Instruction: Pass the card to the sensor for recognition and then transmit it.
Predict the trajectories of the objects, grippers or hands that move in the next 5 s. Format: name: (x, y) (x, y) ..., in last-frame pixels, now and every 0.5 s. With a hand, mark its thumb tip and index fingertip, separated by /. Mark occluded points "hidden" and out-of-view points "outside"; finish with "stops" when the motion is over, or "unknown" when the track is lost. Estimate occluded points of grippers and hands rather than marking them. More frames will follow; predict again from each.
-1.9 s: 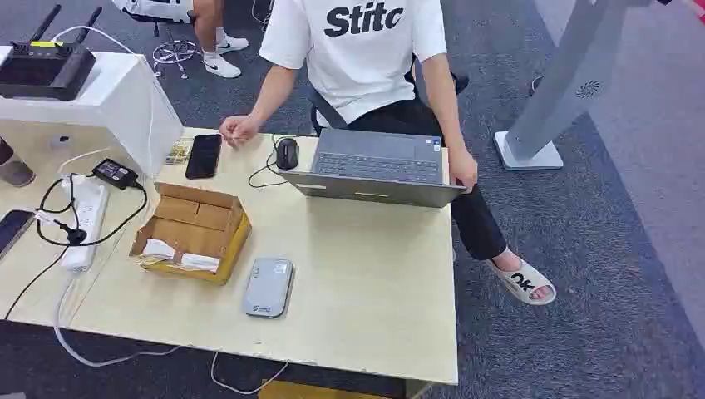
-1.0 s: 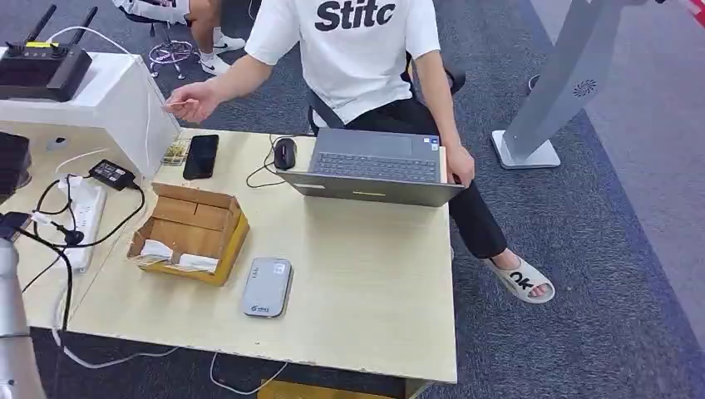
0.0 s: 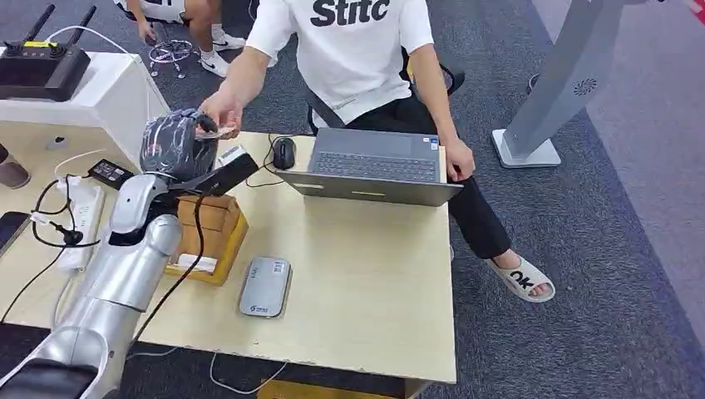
pinkish printed card: (215, 132) (252, 165) (275, 203) (278, 240) (283, 264) (267, 255) (235, 176) (209, 127) (230, 158) (249, 187) (248, 186)
five-fingered robot hand: (209, 140)/(214, 123) (246, 171)/(249, 152) (270, 207)/(273, 187) (273, 242)/(279, 225) (277, 267)/(285, 254) (264, 259)/(269, 243) (228, 180)/(233, 163) (201, 133)/(205, 115) (201, 153)/(209, 106) (175, 188)/(188, 118) (101, 227)/(120, 151)
human hand on the left: (219, 123)/(206, 128) (229, 141)/(219, 144) (229, 165)/(215, 169) (220, 186)/(196, 194) (218, 187)/(197, 196) (238, 173)/(224, 180) (231, 147)/(217, 146) (215, 122)/(203, 126) (230, 153)/(219, 156) (247, 178)/(235, 182) (252, 172)/(241, 183)
background person's hand: (154, 36)/(148, 43) (158, 37)/(151, 44) (161, 37)/(154, 45) (164, 37)/(158, 45) (167, 37)/(160, 45) stops

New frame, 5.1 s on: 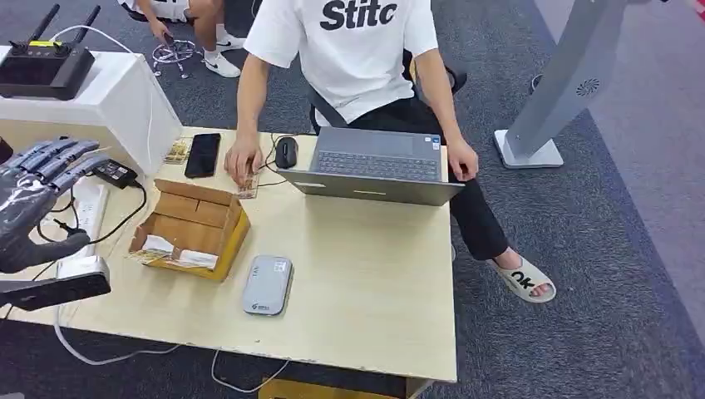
yellow printed card: (145, 258) (145, 258) (145, 258) (144, 257) (148, 251) (154, 248) (160, 250) hidden (172, 256) (169, 259) (169, 263)
five-fingered robot hand: (86, 235)/(107, 158) (137, 255)/(138, 185) (151, 268)/(155, 202) (151, 258)/(154, 193) (149, 250)/(168, 197) (147, 255)/(173, 206) (166, 280)/(188, 223) (200, 289)/(213, 230) (196, 288)/(210, 229) (187, 279)/(202, 218) (189, 278)/(204, 218)
human hand on the left: (253, 171)/(242, 183) (221, 185)/(196, 197) (217, 187)/(197, 196) (217, 186)/(197, 195) (217, 185)/(197, 194) (217, 183)/(198, 193) (217, 183)/(198, 192) (217, 183)/(198, 193) (219, 187)/(202, 196) (219, 190)/(202, 198) (217, 194)/(198, 200)

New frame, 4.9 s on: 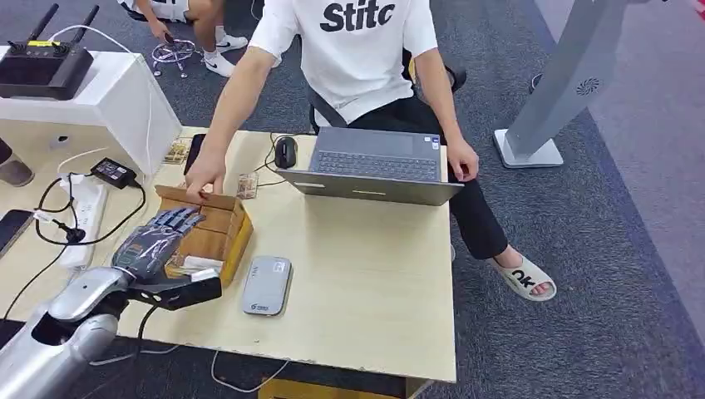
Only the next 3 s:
yellow printed card: (169, 262) (170, 266) (170, 267) (171, 269) (178, 269) (174, 245) (169, 220)
five-fingered robot hand: (189, 278)/(204, 217) (185, 281)/(205, 220) (181, 281)/(204, 233) (182, 278)/(201, 246) (186, 273)/(195, 257) (174, 247)/(182, 234) (162, 223)/(170, 209)

